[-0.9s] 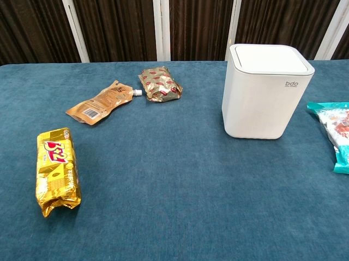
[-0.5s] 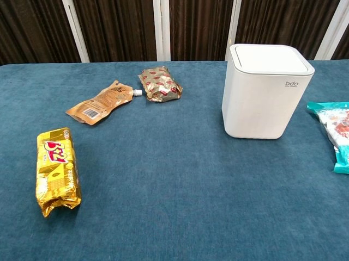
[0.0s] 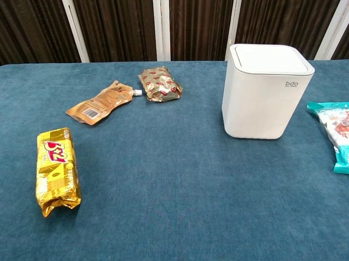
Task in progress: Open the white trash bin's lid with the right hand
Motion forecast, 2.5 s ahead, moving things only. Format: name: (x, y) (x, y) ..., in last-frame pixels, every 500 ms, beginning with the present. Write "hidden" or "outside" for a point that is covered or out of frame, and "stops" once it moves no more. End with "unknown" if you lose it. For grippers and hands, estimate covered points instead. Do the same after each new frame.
white trash bin lid: (270, 59) (270, 59) (270, 59) (270, 59) (270, 59) (269, 43)

